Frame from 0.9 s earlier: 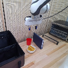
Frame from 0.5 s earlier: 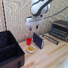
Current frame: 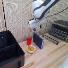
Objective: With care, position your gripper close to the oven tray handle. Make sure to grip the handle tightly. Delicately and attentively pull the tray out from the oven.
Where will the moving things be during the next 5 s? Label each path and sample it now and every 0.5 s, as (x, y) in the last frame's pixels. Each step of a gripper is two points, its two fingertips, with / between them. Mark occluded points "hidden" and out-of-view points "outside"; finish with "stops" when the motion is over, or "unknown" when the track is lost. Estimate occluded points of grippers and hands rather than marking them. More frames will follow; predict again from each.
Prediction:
gripper: (40, 28)/(35, 30) (43, 27)/(38, 30) (45, 27)/(40, 30) (46, 26)/(42, 31) (48, 27)/(45, 32) (51, 27)/(48, 31) (55, 27)/(52, 31) (59, 27)/(56, 32) (61, 29)/(58, 33) (61, 31)/(59, 33) (60, 32)/(60, 32)

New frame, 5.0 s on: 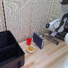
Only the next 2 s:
dark oven tray: (63, 31) (62, 31) (60, 32) (59, 33) (59, 33)
gripper: (60, 32)/(60, 32) (60, 32)/(59, 32) (56, 33)/(56, 33) (55, 33)/(55, 33) (55, 31)/(54, 34)

